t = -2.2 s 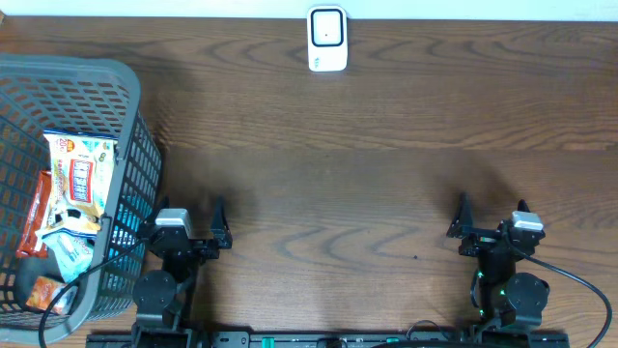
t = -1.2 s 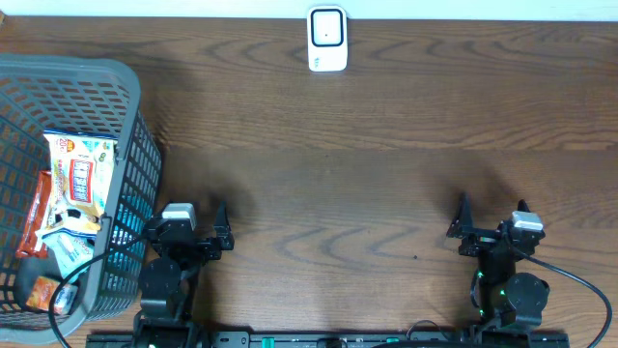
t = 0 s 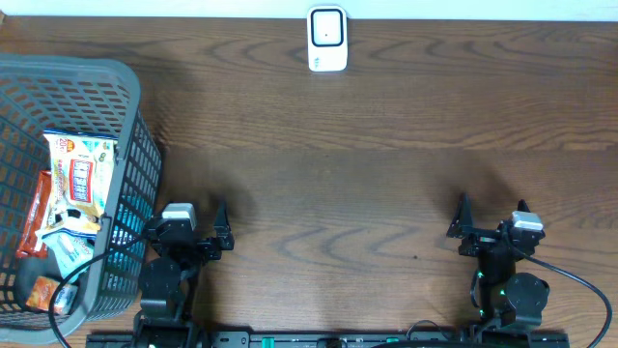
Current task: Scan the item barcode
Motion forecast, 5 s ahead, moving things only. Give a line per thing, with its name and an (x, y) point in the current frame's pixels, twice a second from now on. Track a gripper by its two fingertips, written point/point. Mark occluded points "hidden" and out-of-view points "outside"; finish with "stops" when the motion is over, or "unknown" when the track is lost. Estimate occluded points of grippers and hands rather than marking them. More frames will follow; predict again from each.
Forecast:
robot's left gripper: (174, 202)/(222, 202) (174, 202)/(222, 202) (177, 201)/(225, 202) (215, 190)/(259, 211) (209, 184)/(257, 212) (193, 159)/(246, 175) (166, 135)/(225, 138) (31, 145)/(84, 99) outside/(19, 139) (16, 182)/(66, 156) (37, 187)/(84, 166)

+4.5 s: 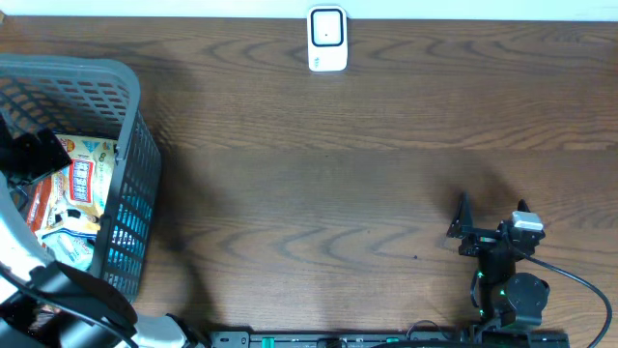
yellow and white snack bag: (77, 184) (77, 184) (77, 184) (75, 180) (61, 168) (38, 128) (154, 89) (303, 100) (356, 141) (348, 154) (346, 168)
robot's left gripper: (16, 182)/(66, 156) (37, 187)/(84, 166) (65, 186)/(90, 173) (83, 189)/(91, 184) (59, 163)/(61, 162) outside (177, 107)/(179, 106) (319, 111)/(321, 111) (359, 149)/(360, 149) (351, 156)/(352, 155) (342, 176)/(365, 163)

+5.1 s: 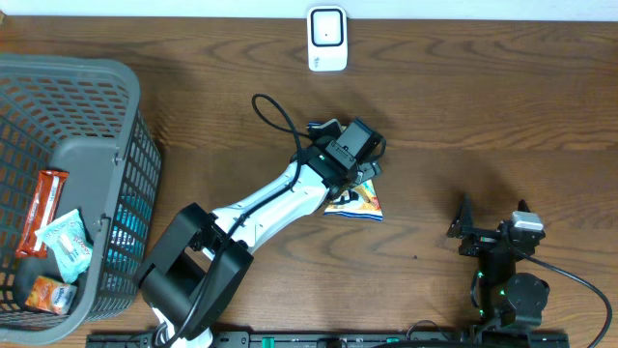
light teal wipes packet: (68, 246) (68, 246) (68, 246) (68, 246) (68, 246) (68, 246) (68, 246) hidden hidden hidden (311, 170)
robot's left gripper: (338, 178)/(370, 162) (312, 150)/(361, 144) (147, 123)/(205, 102) (15, 220)/(50, 164) (25, 255)/(58, 208) (42, 270)/(74, 227) (69, 257)/(80, 242) (2, 210)/(10, 193) (122, 119)/(133, 111) (276, 140)/(290, 137) (291, 174)/(304, 170)

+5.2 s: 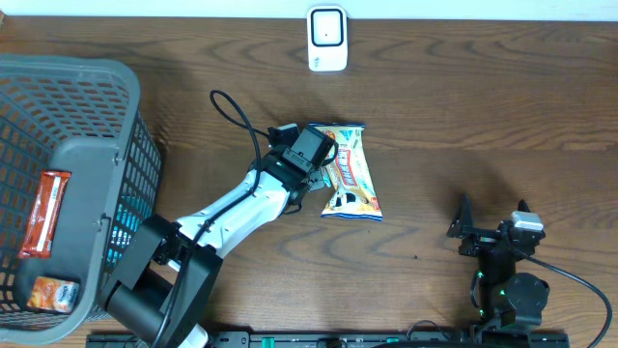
blue Listerine mouthwash bottle: (126, 224) (126, 224) (126, 224) (126, 224) hidden (126, 224) (125, 225) (122, 231) (116, 235) (106, 237) (98, 235)
robot's left gripper: (291, 175)/(304, 172) (291, 174)/(304, 171) (286, 166)/(309, 160) (245, 130)/(299, 129) (65, 176)/(112, 135) (22, 223)/(51, 172) (68, 225)/(115, 200) (96, 240)/(136, 219) (89, 255)/(131, 232) (89, 252)/(125, 221) (93, 245)/(118, 223)

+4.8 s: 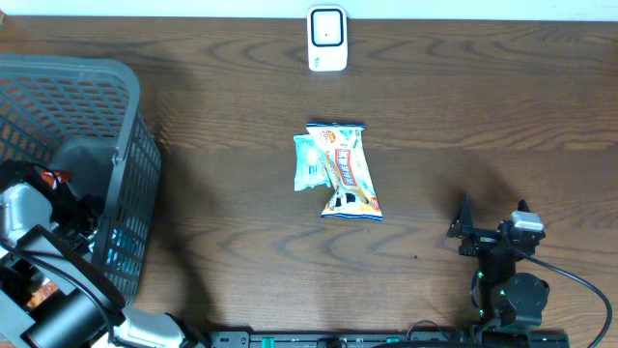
blue Listerine mouthwash bottle: (100, 237) (95, 231) (42, 182) (89, 155) (157, 156) (223, 166) (288, 177) (281, 187) stops
robot's left gripper: (94, 245)/(119, 223) (90, 241)/(115, 219) (25, 201)/(53, 172) (52, 147)/(91, 134) (186, 144)/(213, 142) (275, 155)/(306, 154) (269, 173)/(299, 171) (262, 178)/(298, 177) (247, 150)/(294, 148) (163, 135)/(218, 124) (13, 206)/(61, 156)

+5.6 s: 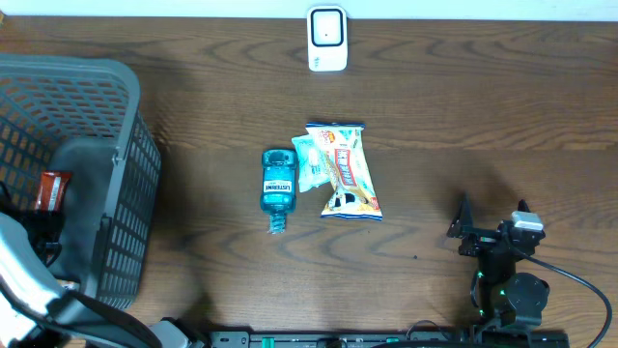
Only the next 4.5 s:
small orange tissue pack: (53, 295) hidden hidden (4, 204) (50, 151) (226, 146) hidden hidden hidden (312, 201)
robot's left gripper: (36, 290)/(52, 239) (56, 309)/(71, 264) (60, 290)/(61, 285) (50, 249)/(51, 243) (81, 157)/(85, 154) (236, 157)/(241, 157) (296, 190)/(302, 189) (308, 208)/(314, 206) (300, 208)/(343, 200) (225, 150)/(279, 143)

